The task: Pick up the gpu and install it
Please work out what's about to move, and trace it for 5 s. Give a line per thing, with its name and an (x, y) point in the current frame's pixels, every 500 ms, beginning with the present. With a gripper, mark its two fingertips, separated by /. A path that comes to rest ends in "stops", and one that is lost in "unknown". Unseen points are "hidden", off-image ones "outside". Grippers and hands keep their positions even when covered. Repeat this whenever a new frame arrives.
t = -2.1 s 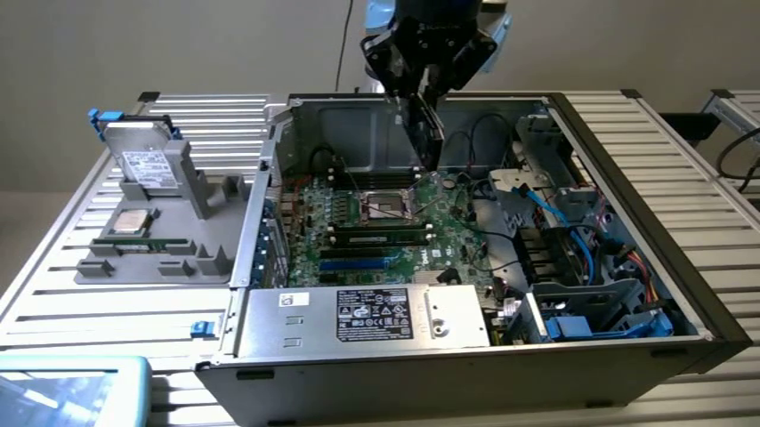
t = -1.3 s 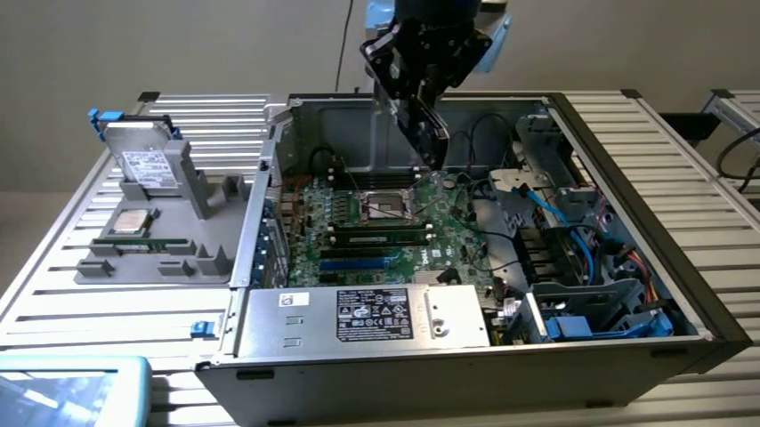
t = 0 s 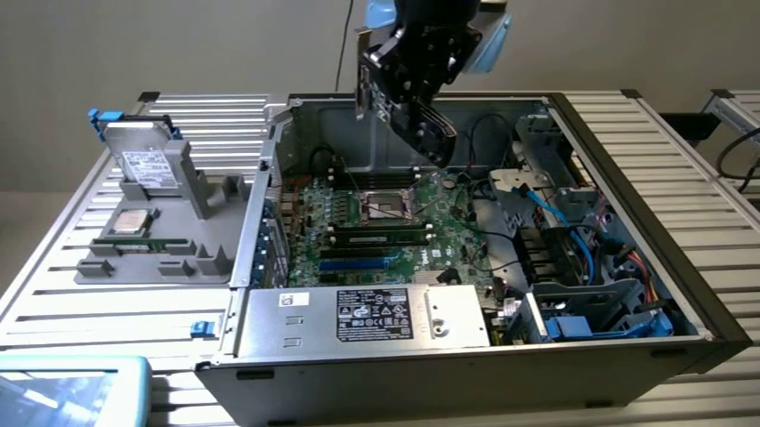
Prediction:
gripper: (415, 116)/(402, 122) (413, 117)/(402, 123) (411, 117)/(401, 124) (410, 118)/(400, 125) (408, 119)/(400, 127) (407, 121)/(400, 129) (406, 122)/(400, 130) (405, 123)/(401, 132) (404, 124)/(402, 133) (406, 125)/(405, 135) (409, 127)/(410, 136)

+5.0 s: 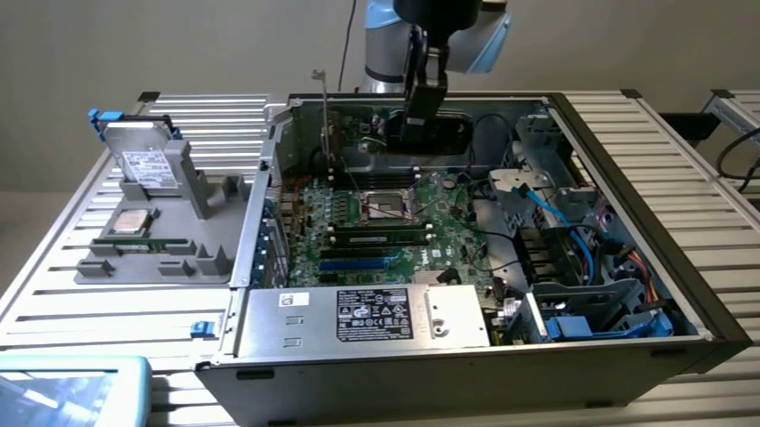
graphics card with black cooler: (398, 129) (399, 132) (400, 134) (400, 136) (398, 140) (396, 143) (396, 144) (394, 149) (391, 155) (388, 161) (381, 165)
gripper: (409, 127)/(410, 136) (411, 128)/(413, 138) (411, 128)/(413, 138) (410, 131)/(413, 141) (408, 135)/(410, 144) (406, 138)/(408, 148) (406, 138)/(408, 148) (405, 144)/(407, 153) (405, 150)/(406, 159) (395, 156)/(397, 165) (391, 160)/(392, 170)

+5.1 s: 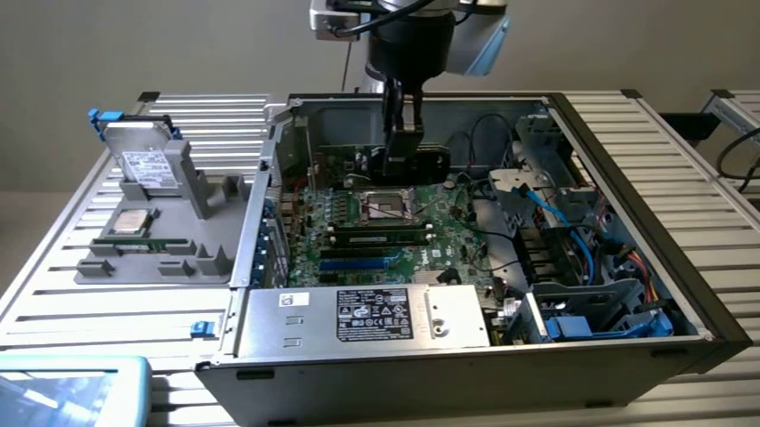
graphics card with black cooler: (380, 166) (379, 177) (377, 188) (377, 199) (377, 209) (374, 219) (369, 227) (362, 232) (356, 237) (351, 241) (349, 243)
gripper: (390, 161)/(392, 171) (388, 171)/(390, 181) (389, 183)/(390, 194) (389, 194)/(390, 205) (388, 204)/(389, 215) (386, 213)/(387, 224) (381, 219)/(381, 231) (373, 225)/(374, 236) (369, 230)/(370, 241) (366, 235)/(366, 246) (362, 238)/(362, 249)

